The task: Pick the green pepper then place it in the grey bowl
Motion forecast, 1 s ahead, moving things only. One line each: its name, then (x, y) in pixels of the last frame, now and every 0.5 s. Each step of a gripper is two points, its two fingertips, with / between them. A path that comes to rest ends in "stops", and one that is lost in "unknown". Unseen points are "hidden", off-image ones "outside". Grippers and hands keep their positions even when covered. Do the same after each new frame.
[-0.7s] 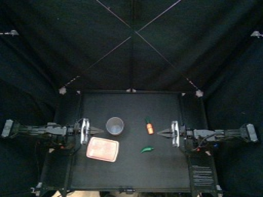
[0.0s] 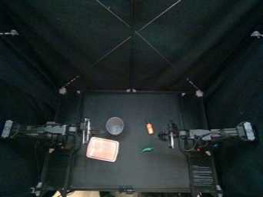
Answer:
right gripper: (155, 134)/(154, 137) (151, 140)/(151, 149) (147, 146)/(148, 155)

